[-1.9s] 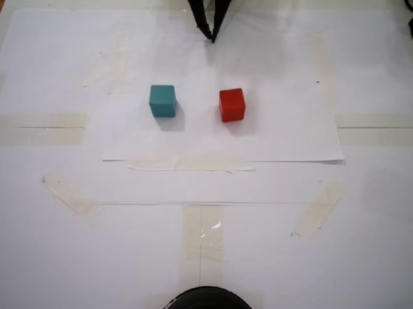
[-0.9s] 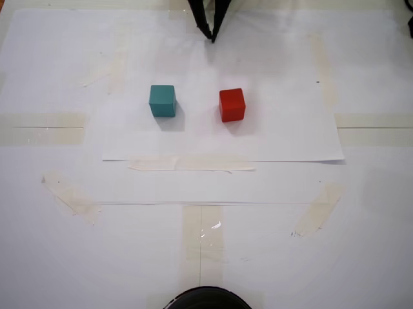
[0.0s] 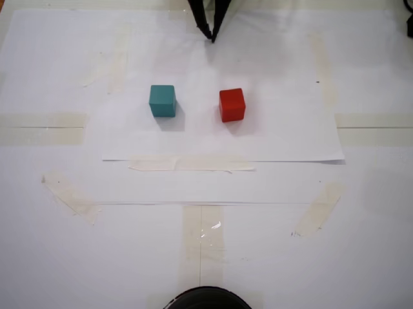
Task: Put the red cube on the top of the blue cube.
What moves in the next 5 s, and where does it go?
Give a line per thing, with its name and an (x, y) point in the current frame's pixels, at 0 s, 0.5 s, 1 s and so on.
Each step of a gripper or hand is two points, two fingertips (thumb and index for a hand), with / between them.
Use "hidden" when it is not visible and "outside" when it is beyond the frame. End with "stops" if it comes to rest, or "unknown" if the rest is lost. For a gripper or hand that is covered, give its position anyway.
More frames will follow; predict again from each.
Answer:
black robot gripper: (210, 38)/(214, 42) (211, 18)/(215, 23) (218, 11)/(222, 15) (228, 25)/(235, 28) (223, 47)/(247, 47) (218, 70)/(259, 66) (212, 88)/(263, 83) (204, 100)/(256, 97) (203, 110)/(253, 107) (213, 114)/(252, 109) (216, 112)/(242, 106)

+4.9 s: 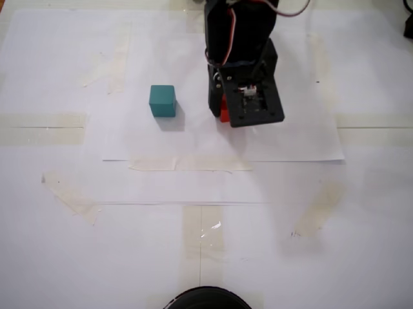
red cube: (231, 105) (229, 87) (212, 76) (195, 65) (165, 65) (156, 73) hidden (163, 86) stops
black robot gripper: (217, 116)/(243, 109) (214, 97)/(241, 91) (196, 83)/(226, 79) (178, 68)/(210, 66) (149, 67)/(181, 66) (140, 74)/(171, 75) (142, 81)/(173, 83) (140, 87)/(178, 89) (123, 86)/(185, 87) (116, 75)/(191, 78) (121, 61)/(197, 68)

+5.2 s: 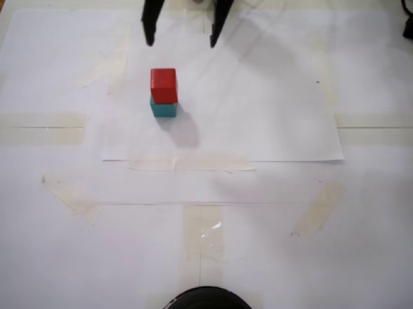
red cube: (164, 86) (164, 86) (164, 86) (164, 86) (164, 86) (164, 86) (173, 87) (218, 94) (263, 101) (281, 105) (247, 101)
black robot gripper: (150, 45)/(212, 47) (215, 1)/(229, 2) outside (219, 24)/(223, 28) (214, 50)/(217, 54) (211, 49)/(215, 53) (210, 49)/(213, 53) (209, 48)/(212, 52) (208, 48)/(211, 52) (206, 48)/(210, 52) (204, 48)/(207, 52)
human hand on the right: outside outside outside outside outside outside outside outside outside (325, 76)/(329, 111) (347, 31)/(349, 58)

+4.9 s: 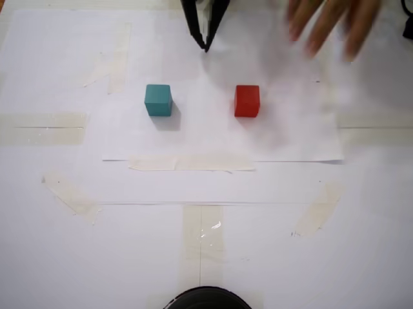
black robot gripper: (203, 48)/(206, 52) (205, 48)/(208, 52) (219, 15)/(223, 19) outside outside (231, 53)/(271, 49) (217, 78)/(276, 76) (217, 96)/(269, 93) (219, 100)/(268, 98) (223, 97)/(272, 96) (228, 104)/(270, 101)

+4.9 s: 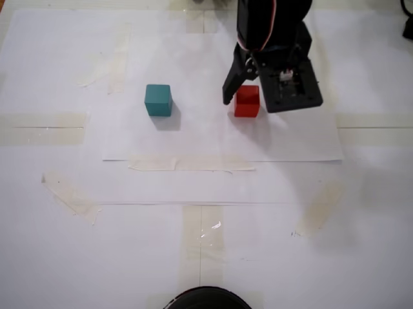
red cube: (247, 101) (250, 102) (245, 93) (241, 84) (236, 75) (201, 63) (167, 63) (151, 70) (152, 77) (153, 80) (154, 82)
black robot gripper: (226, 104)/(272, 100) (236, 108)/(262, 103) (230, 99)/(258, 95) (225, 91)/(254, 86) (220, 82)/(250, 78) (185, 68)/(216, 66) (151, 68)/(183, 67) (135, 76)/(167, 76) (136, 81)/(167, 82) (138, 83)/(169, 85) (136, 85)/(170, 87)

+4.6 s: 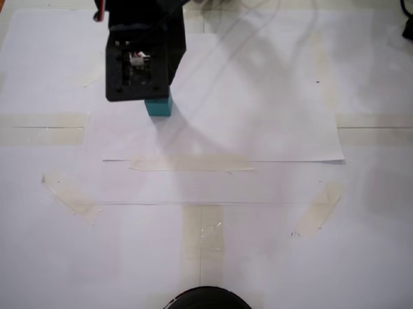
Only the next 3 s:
black robot gripper: (138, 84)/(169, 85) (135, 85)/(170, 87) (132, 87)/(170, 90) (128, 84)/(173, 88) (121, 65)/(181, 73) (114, 45)/(189, 57) (108, 30)/(195, 45)

